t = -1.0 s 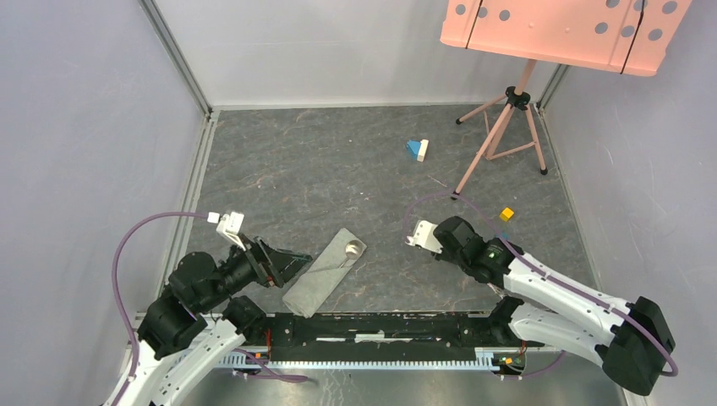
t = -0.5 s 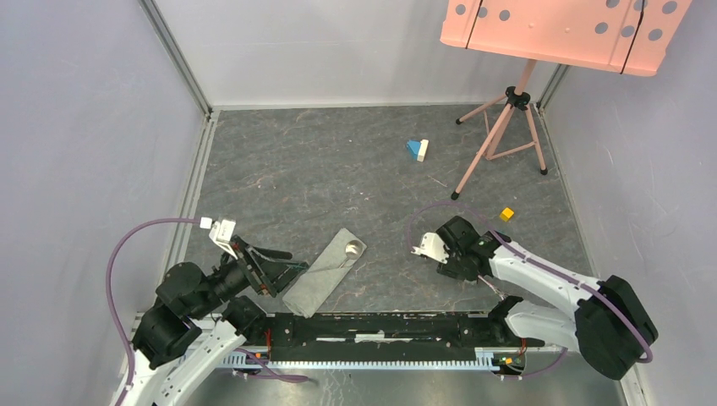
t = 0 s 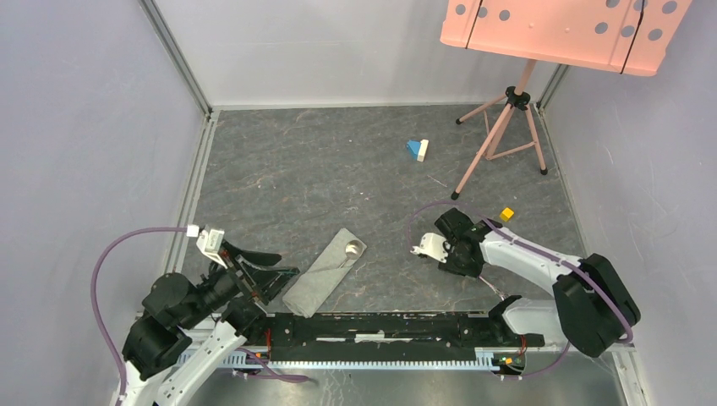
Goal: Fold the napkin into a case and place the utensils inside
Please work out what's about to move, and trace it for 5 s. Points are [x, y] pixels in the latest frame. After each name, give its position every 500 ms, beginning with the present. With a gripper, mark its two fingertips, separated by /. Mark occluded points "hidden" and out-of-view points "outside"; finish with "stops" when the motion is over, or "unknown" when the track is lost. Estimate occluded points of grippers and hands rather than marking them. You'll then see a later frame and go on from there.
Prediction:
silver fork: [487, 284] [486, 268] [452, 242] [409, 228] [364, 234] [348, 245] [338, 251] [331, 255] [329, 261] stops
robot's left gripper: [282, 254]/[298, 266] [269, 253]/[285, 266] [287, 254]/[307, 252] [284, 276]/[304, 259] [285, 296]/[302, 277] [289, 295]/[302, 279] [287, 298]/[298, 285] [288, 301]/[297, 291] [288, 300]/[297, 290] [288, 301]/[300, 287] [285, 292]/[302, 272]
robot's right gripper: [469, 277]/[472, 267] [469, 271]/[469, 271] [435, 219]/[435, 219] [409, 206]/[409, 206] [375, 211]/[375, 211] [357, 220]/[357, 220] [345, 226]/[345, 226] [336, 243]/[336, 243] [333, 258]/[333, 258] [332, 260]/[332, 260] [328, 251]/[341, 259]

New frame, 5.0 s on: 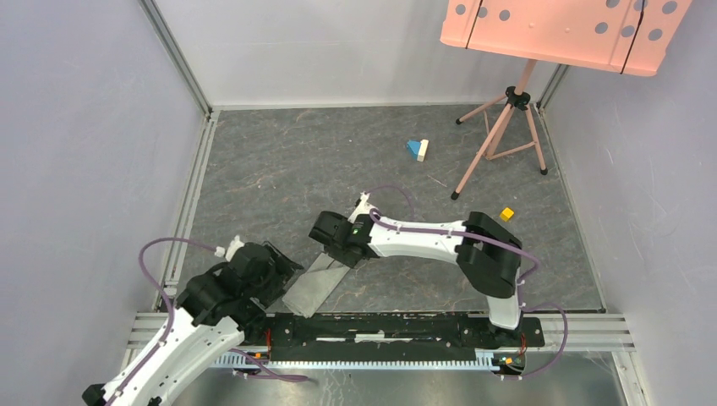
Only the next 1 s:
robot's left gripper: [284, 289]/[301, 268] [243, 232]/[261, 223] [181, 201]/[198, 203]
robot's right gripper: [328, 248]/[343, 256] [388, 205]/[418, 199] [474, 192]/[513, 178]

